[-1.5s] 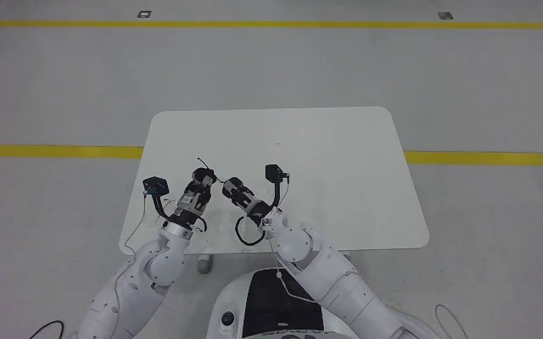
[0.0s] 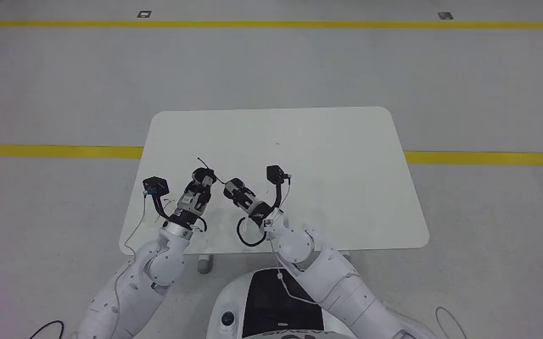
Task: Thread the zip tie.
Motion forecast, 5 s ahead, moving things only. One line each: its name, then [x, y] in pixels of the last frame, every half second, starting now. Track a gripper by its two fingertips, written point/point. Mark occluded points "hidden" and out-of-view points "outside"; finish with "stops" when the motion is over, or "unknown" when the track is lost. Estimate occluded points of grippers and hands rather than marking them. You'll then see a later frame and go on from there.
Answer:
black zip tie: [236, 191] [235, 191] [235, 190] [234, 189] [233, 188] [233, 188] [233, 187] [230, 185] [230, 183] stops
robot's right gripper: [225, 182]/[225, 182] [224, 182]/[225, 182] [224, 181]/[224, 181] [224, 180]/[224, 181] [222, 179]/[222, 180] [222, 179]/[223, 179] [223, 179]/[223, 180] [219, 176]/[219, 176] stops

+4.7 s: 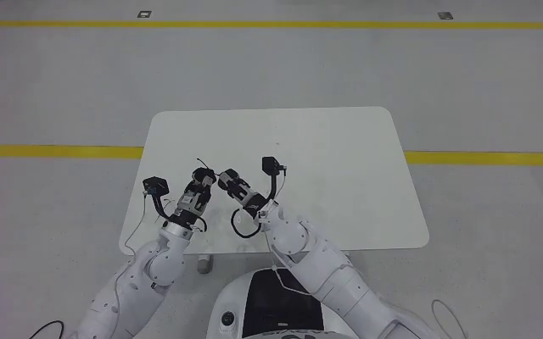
black zip tie: [210, 169] [210, 169] [210, 171] [213, 169] [222, 166] [231, 162] [241, 158] [244, 156] [248, 152] [244, 153] [242, 154]
black zip tie: [230, 181] [227, 180] [229, 182] [235, 181] [242, 178] [249, 175] [257, 172] [259, 170] [261, 167] [257, 167] [255, 169]
robot's left gripper: [211, 169]/[211, 169] [211, 169]/[211, 169] [211, 169]/[211, 169] [198, 170]/[222, 175] [194, 172]/[224, 178] [192, 171]/[223, 178] [189, 171]/[226, 184] [191, 170]/[230, 189] [194, 170]/[233, 196] [196, 169]/[237, 198] [199, 169]/[240, 200]
robot's right gripper: [219, 173]/[220, 173] [215, 172]/[216, 172] [218, 174]/[219, 175] [222, 174]/[222, 174] [235, 168]/[235, 168] [244, 164]/[244, 165] [247, 165]/[247, 166] [250, 164]/[250, 164] [252, 161]/[252, 161] [246, 162]/[246, 163] [245, 164]/[244, 165]

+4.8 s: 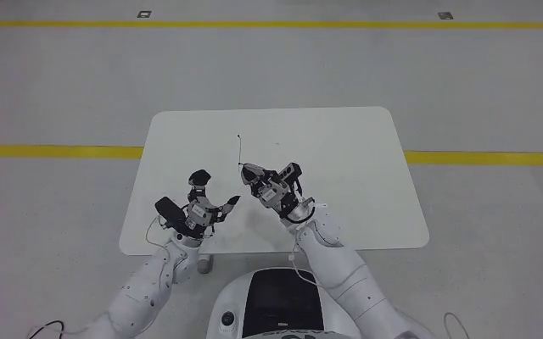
black zip tie: [240, 153] [244, 155] [245, 155] [245, 154] [244, 154] [242, 156] [240, 158] [238, 161] [237, 164] stops
black zip tie: [254, 168] [257, 170] [258, 170] [257, 170] [256, 171] [254, 172] [252, 173] [251, 176] stops
robot's left gripper: [201, 170]/[240, 199] [199, 171]/[240, 204] [194, 170]/[242, 203] [198, 168]/[248, 200] [191, 165]/[245, 193] [204, 165]/[237, 182] [210, 167]/[240, 183] [216, 168]/[238, 180] [224, 171]/[234, 177] [228, 173]/[233, 177] [230, 176]/[230, 176]
robot's right gripper: [244, 163]/[244, 163] [248, 165]/[247, 166] [251, 164]/[250, 164] [247, 166]/[246, 166] [247, 166]/[246, 167] [245, 169]/[244, 169] [243, 168]/[243, 169] [239, 172]/[239, 172] stops

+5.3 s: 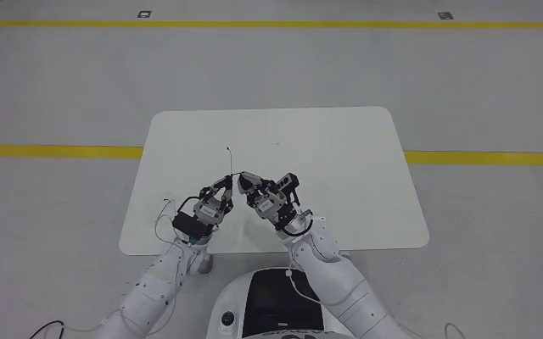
black zip tie: [232, 165] [223, 169] [227, 173] [232, 171] [237, 173] [243, 175] [245, 178] stops
black zip tie: [247, 174] [248, 175] [248, 174] [249, 171] [252, 170] [256, 169] [257, 167] [261, 165] stops
robot's left gripper: [230, 177]/[231, 177] [235, 181]/[236, 181] [240, 183]/[240, 184] [239, 183]/[239, 184] [241, 187]/[242, 187] [242, 189]/[242, 189] [241, 189]/[242, 189] [242, 189]/[242, 189] [242, 189]/[242, 189] [239, 188]/[240, 188] [237, 187]/[237, 187]
robot's right gripper: [242, 171]/[241, 172] [241, 172]/[241, 172] [241, 170]/[241, 171] [244, 168]/[243, 169] [247, 167]/[247, 168] [251, 166]/[250, 167] [253, 165]/[253, 165] [257, 163]/[256, 164] stops

